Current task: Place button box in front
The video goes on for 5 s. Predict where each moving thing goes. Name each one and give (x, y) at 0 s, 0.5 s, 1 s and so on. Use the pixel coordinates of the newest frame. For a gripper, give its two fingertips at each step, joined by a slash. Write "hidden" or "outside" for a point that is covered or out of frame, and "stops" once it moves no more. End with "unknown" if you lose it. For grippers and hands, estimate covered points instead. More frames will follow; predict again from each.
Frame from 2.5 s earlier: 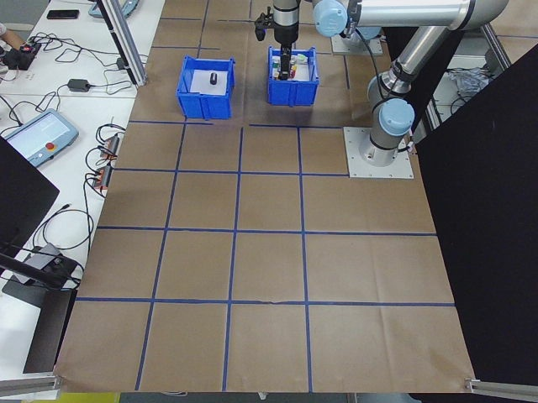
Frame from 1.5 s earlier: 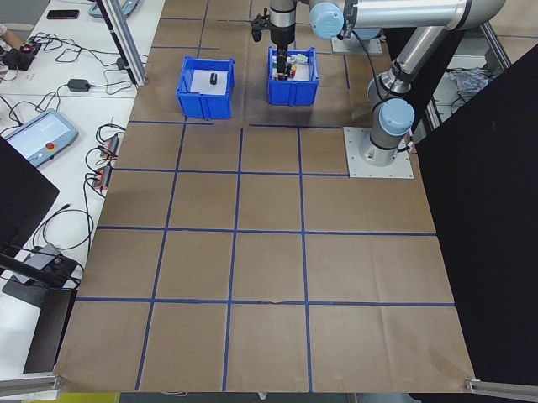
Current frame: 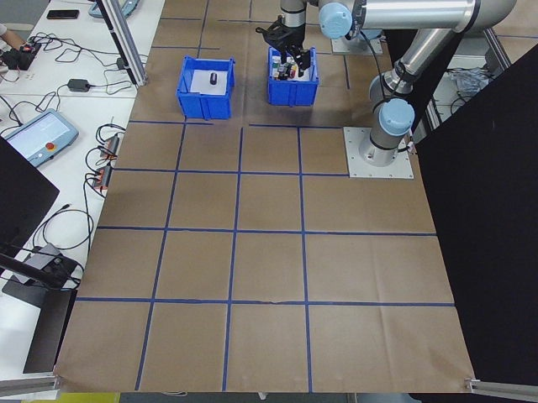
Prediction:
blue bin of buttons: (293, 77) (293, 77) (293, 77) (293, 77) (293, 77) (293, 77) (293, 77) (293, 77) (291, 76) (280, 80) (262, 88)
blue bin with one black part: (206, 88) (206, 88) (206, 88) (206, 88) (206, 88) (206, 88) (204, 81) (200, 67) (199, 36) (210, 15) (228, 5)
robot's left gripper: (300, 76)/(284, 64) (323, 64)/(301, 60) (331, 65)/(309, 64) (330, 63)/(309, 64) (326, 64)/(306, 65) (326, 69)/(307, 70) (325, 71)/(306, 72) (318, 75)/(310, 76) (312, 73)/(312, 73) (306, 71)/(306, 71) (292, 85)/(292, 85)
robot's right gripper: outside (229, 6)/outside (224, 27)/(205, 22) (235, 56)/(214, 54) (238, 79)/(217, 78) (235, 86)/(227, 86) (230, 83)/(229, 83) (224, 63)/(223, 63) (219, 31)/(218, 31) outside outside

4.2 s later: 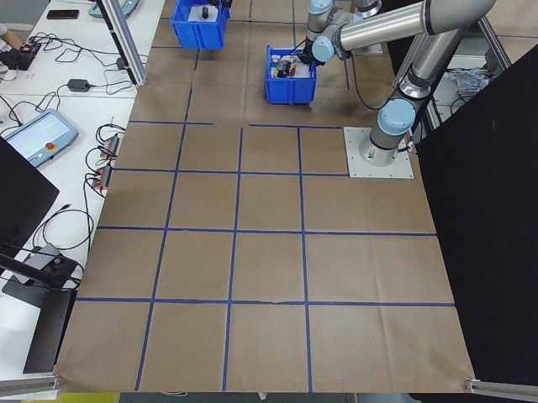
blue bin of buttons: (291, 76) (273, 83) (255, 91) (233, 82) (211, 71) (197, 64) (199, 62) (203, 67) (206, 72) stops
blue bin with one black part: (200, 20) (218, 11) (236, 1) (244, 1) (252, 1) (257, 1) (256, 2) (257, 1) (257, 1) (262, 9) (268, 19)
robot's left gripper: (311, 70)/(311, 70) (301, 77)/(301, 77) (280, 87)/(280, 87) (240, 82)/(240, 82) (221, 66)/(221, 66) (222, 57)/(221, 57) (225, 55)/(220, 55) (230, 53)/(218, 53) (230, 52)/(216, 50) (234, 50)/(214, 45) (239, 61)/(223, 50)
robot's right gripper: (221, 15)/(221, 15) outside outside outside outside outside outside outside outside outside (283, 1)/(283, 1)

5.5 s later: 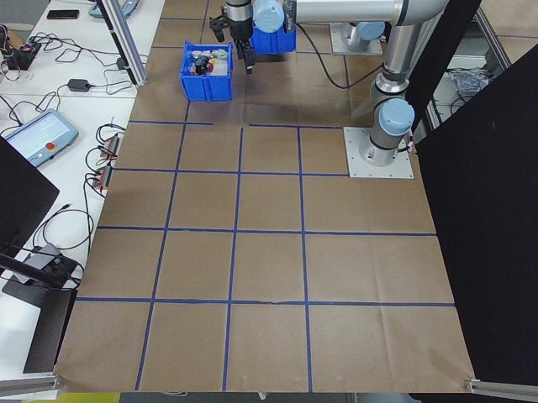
blue bin with one black part: (274, 29) (281, 43) (283, 53) (284, 62) (286, 70) stops
robot's left gripper: (248, 72)/(241, 59) (257, 76)/(257, 60) (259, 71)/(263, 55) (261, 73)/(265, 57) (263, 77)/(266, 61) (262, 77)/(266, 61) (260, 77)/(263, 60) (259, 74)/(262, 58) (260, 73)/(263, 56) stops
robot's right gripper: (291, 19)/(290, 19) (298, 33)/(298, 33) (302, 47)/(302, 47) (303, 60)/(303, 60) (314, 62)/(296, 60) (311, 59)/(292, 56) (307, 43)/(287, 40) (290, 12)/(273, 3) outside outside outside

